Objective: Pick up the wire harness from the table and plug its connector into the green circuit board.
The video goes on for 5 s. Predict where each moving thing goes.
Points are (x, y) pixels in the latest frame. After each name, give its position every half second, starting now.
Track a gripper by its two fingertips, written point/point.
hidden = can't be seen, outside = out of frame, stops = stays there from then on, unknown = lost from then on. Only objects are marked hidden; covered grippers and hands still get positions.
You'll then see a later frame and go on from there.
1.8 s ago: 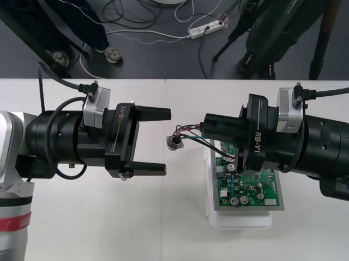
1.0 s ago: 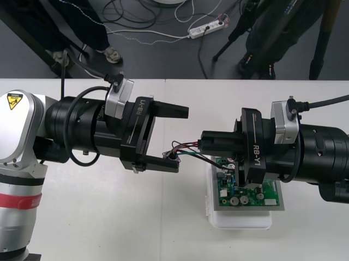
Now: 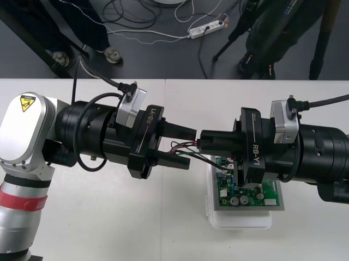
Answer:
wire harness with connectors: (190, 153) (189, 156) (188, 159) (181, 153) (175, 148) (165, 144) (152, 146) (144, 153) (139, 161) (144, 173) (154, 183)
robot's left gripper: (186, 166)/(192, 142) (189, 153)/(189, 152) (189, 153)/(189, 152) (188, 153)/(189, 151) (180, 148)/(180, 146) (159, 133)/(159, 132) (143, 138)/(143, 137) (134, 150)/(134, 149) (134, 155)/(135, 154) (139, 168)/(139, 167) (150, 182)/(150, 181)
robot's right gripper: (199, 143)/(199, 137) (199, 145)/(199, 139) (199, 149)/(200, 135) (201, 168)/(202, 115) (209, 165)/(210, 113) (222, 167)/(221, 117) (245, 173)/(243, 131) (261, 157)/(263, 119) (281, 158)/(283, 121) (298, 166)/(295, 128) (302, 179)/(296, 142)

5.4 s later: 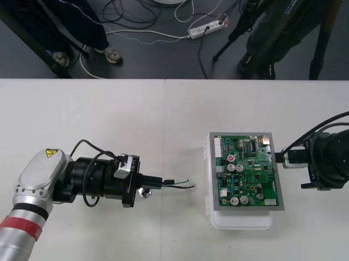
wire harness with connectors: (161, 187) (167, 190) (173, 190) (179, 187) (182, 183) (185, 181) (187, 179) (189, 178) (191, 178) stops
robot's left gripper: (158, 187)/(159, 186) (164, 191)/(164, 190) (170, 190)/(170, 189) (179, 189)/(179, 188) (182, 183)/(182, 182) (183, 180)/(183, 179) (189, 179)/(189, 178) (194, 179)/(194, 178) (197, 180)/(197, 179) (199, 179)/(199, 178) (201, 180)/(201, 179)
robot's right gripper: (302, 181)/(296, 146) (290, 180)/(284, 146) (287, 186)/(281, 152) (280, 187)/(275, 153) (278, 190)/(273, 156) stops

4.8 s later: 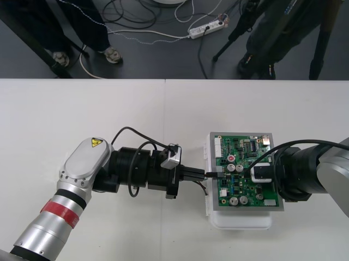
robot's left gripper: (201, 180)/(201, 179) (201, 180)/(201, 179) (201, 180)/(201, 179) (202, 179)/(202, 178) (205, 179)/(205, 179) (205, 179)/(205, 178) (205, 184)/(206, 170) (205, 195)/(207, 160) (197, 189)/(200, 153) (164, 182)/(167, 146) (122, 180)/(127, 143)
robot's right gripper: (277, 191)/(272, 157) (277, 191)/(272, 157) (277, 191)/(272, 157) (277, 191)/(272, 157) (277, 191)/(272, 157) (277, 191)/(272, 157) (277, 191)/(272, 157) (277, 191)/(272, 157) (281, 189)/(276, 154) (308, 186)/(299, 149) (297, 178)/(286, 138)

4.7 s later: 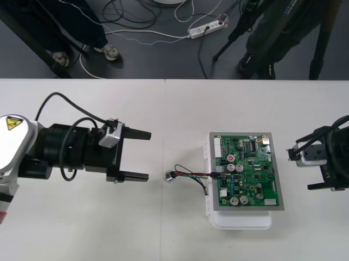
robot's left gripper: (146, 178)/(149, 142) (108, 183)/(115, 144) (81, 183)/(92, 142) (66, 184)/(82, 141) (65, 184)/(80, 141) (63, 182)/(77, 141) stops
robot's right gripper: (309, 182)/(299, 144) (293, 172)/(282, 132) (289, 168)/(277, 126) (267, 174)/(257, 132) (267, 176)/(257, 134) (273, 178)/(262, 135) (273, 181)/(263, 139) stops

